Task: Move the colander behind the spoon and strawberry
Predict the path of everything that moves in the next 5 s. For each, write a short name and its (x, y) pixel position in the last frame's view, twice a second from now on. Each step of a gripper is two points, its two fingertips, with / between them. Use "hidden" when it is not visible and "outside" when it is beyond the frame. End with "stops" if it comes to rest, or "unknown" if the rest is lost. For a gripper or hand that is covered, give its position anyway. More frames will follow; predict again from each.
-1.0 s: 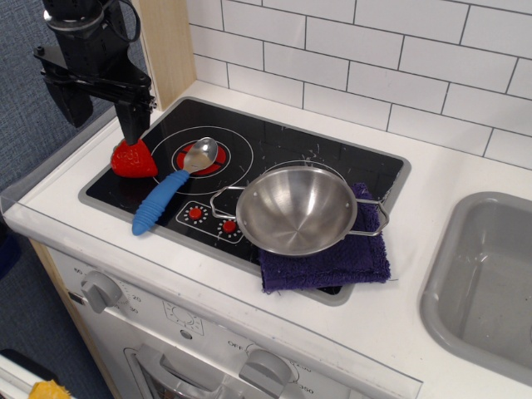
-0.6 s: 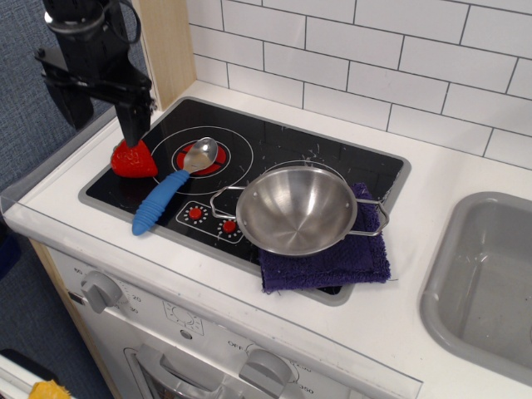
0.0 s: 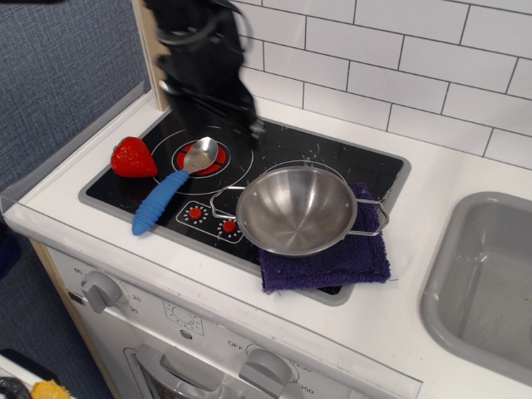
silver metal colander: (297, 210) (297, 210) (299, 209) (297, 190) (289, 160) (240, 97) (238, 96) (231, 102) (228, 104) (225, 105) (223, 106)
black robot gripper: (191, 133)/(242, 152) (243, 179)/(281, 209) (258, 197)/(281, 215) (256, 176)/(267, 184) (244, 136)/(253, 141) (197, 86)/(206, 91) (198, 86)/(206, 91) (190, 93)/(200, 99) (179, 95)/(205, 106) (180, 86)/(215, 101) (182, 76)/(225, 96)

